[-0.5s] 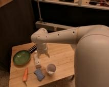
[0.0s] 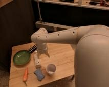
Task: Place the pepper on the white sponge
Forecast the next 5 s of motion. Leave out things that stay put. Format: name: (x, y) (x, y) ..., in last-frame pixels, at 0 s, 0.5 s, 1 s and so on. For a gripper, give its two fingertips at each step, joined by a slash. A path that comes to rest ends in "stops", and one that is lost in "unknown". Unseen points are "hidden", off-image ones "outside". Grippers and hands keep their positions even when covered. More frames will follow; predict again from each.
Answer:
robot's right gripper: (39, 57)/(49, 56) (39, 57)/(49, 56) (39, 57)/(49, 56) (36, 57)/(47, 56) (35, 58)/(45, 56) (30, 60)/(41, 58) (21, 68)/(33, 64) (20, 70)/(31, 66) (20, 71)/(31, 67) (20, 72)/(31, 68) (20, 73)/(31, 69)

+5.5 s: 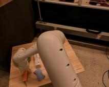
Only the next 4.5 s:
orange carrot-shaped pepper: (25, 76) (26, 76) (28, 73) (30, 70) (36, 69) (39, 70) (39, 72) (39, 75) (39, 76) (39, 77)
robot's right gripper: (21, 74)/(30, 70) (22, 74)/(29, 72) (23, 74)/(29, 71) (26, 67)/(32, 65) (32, 66)/(38, 64) (36, 68)/(42, 66) (34, 70)/(40, 68) (35, 72)/(41, 70) (34, 75)/(41, 72) (34, 75)/(41, 73)

